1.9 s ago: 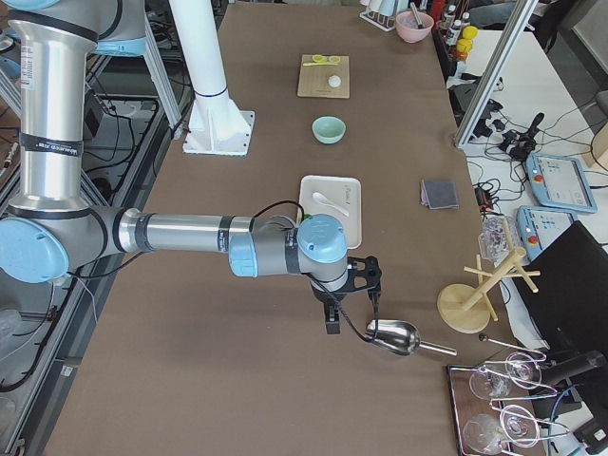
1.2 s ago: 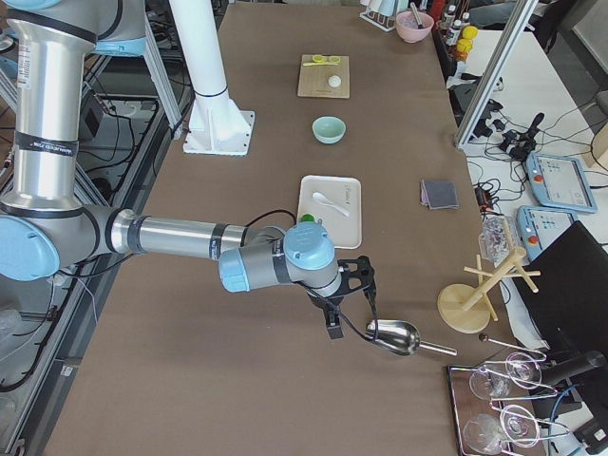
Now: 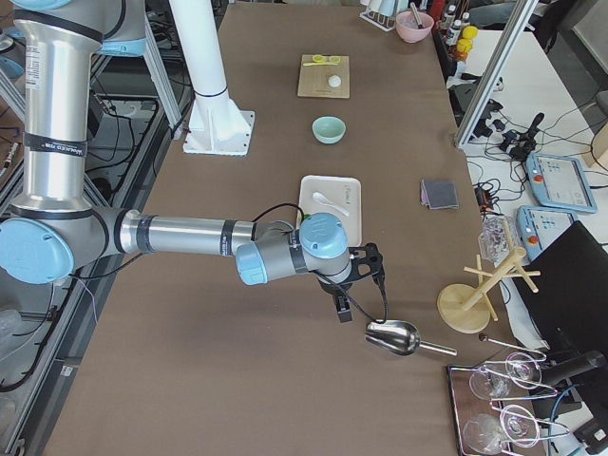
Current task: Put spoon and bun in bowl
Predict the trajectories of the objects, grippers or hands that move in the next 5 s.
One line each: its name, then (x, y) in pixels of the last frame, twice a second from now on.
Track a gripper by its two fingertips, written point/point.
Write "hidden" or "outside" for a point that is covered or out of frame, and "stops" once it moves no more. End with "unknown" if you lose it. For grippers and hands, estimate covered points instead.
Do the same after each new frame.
white spoon: (330, 203) hidden hidden hidden hidden (330, 203) (330, 203) (331, 178) (333, 153) (334, 128) (332, 133)
robot's left gripper: outside outside (342, 5)/(340, 8) (343, 15)/(341, 17) (342, 16)/(340, 18) (341, 16)/(339, 18) (341, 16)/(339, 18) (341, 16)/(339, 19) (341, 17)/(339, 20) (341, 17)/(339, 20) (342, 22)/(341, 24)
robot's right gripper: (338, 280)/(346, 313) (342, 242)/(346, 271) (343, 214)/(343, 239) (338, 194)/(334, 214) (332, 194)/(327, 210) (335, 196)/(331, 209) (333, 202)/(332, 205) (337, 188)/(336, 190) (344, 143)/(343, 144) (336, 123)/(335, 125) (341, 120)/(334, 130)

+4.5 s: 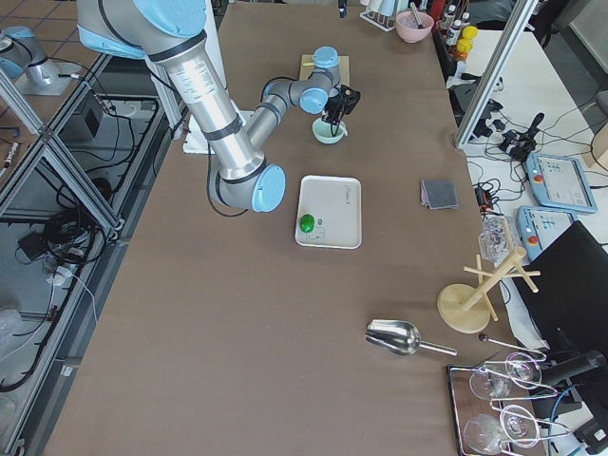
white bun: hidden hidden hidden (334, 81) (335, 84) (336, 87) (337, 91) (333, 109) (332, 115) (331, 121) (330, 126)
robot's left gripper: (341, 17)/(339, 20) (342, 21)/(341, 24) (338, 41)/(338, 46) (334, 61)/(333, 69) (329, 76)/(327, 84) (328, 81)/(327, 84) (331, 91)/(330, 92) (326, 110)/(326, 110) (326, 112)/(324, 115) (340, 82)/(335, 89) (351, 42)/(345, 49)
robot's right gripper: (336, 123)/(335, 125) (341, 120)/(334, 130) (346, 128)/(337, 147) (349, 149)/(342, 169) (352, 161)/(345, 182) (352, 167)/(345, 188) (353, 176)/(346, 198) (353, 196)/(347, 219) (352, 202)/(347, 225) (351, 213)/(347, 238) (345, 252)/(346, 280)

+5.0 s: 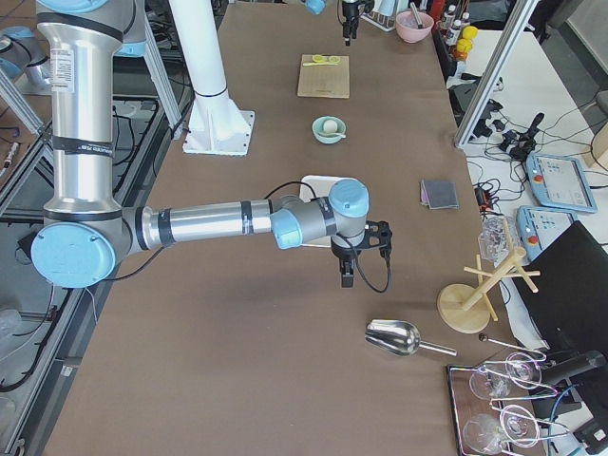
robot's left gripper: (351, 40)/(345, 47) (344, 13)/(338, 19) (340, 7)/(335, 14) (336, 5)/(334, 12) (333, 5)/(332, 12) (335, 4)/(333, 12) stops
robot's right gripper: (345, 255)/(346, 284) (343, 281)/(346, 313) (346, 273)/(350, 305) (347, 268)/(352, 300) (346, 269)/(351, 300) (345, 272)/(350, 303) (343, 274)/(348, 305) (341, 275)/(345, 306) stops

